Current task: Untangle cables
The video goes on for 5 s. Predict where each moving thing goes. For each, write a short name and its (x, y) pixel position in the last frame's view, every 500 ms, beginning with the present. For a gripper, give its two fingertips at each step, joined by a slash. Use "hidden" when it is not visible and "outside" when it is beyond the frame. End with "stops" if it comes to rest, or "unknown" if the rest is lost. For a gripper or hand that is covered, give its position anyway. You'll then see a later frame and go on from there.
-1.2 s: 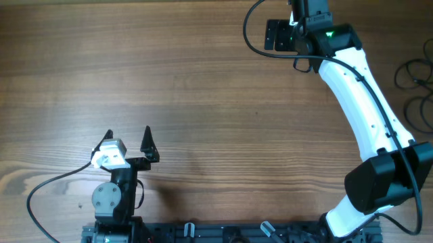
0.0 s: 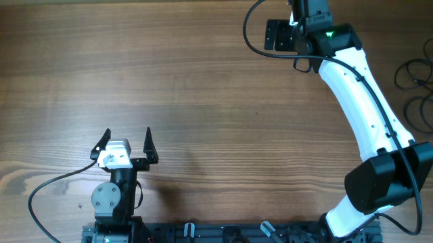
robot's right gripper: (270, 33)/(306, 33) (270, 30)/(306, 30) (272, 29)/(308, 28) (292, 39)/(329, 43) (303, 64)/(340, 68) (304, 101)/(339, 102) (302, 119)/(336, 118) (304, 124)/(339, 122) (311, 124)/(347, 122) stops

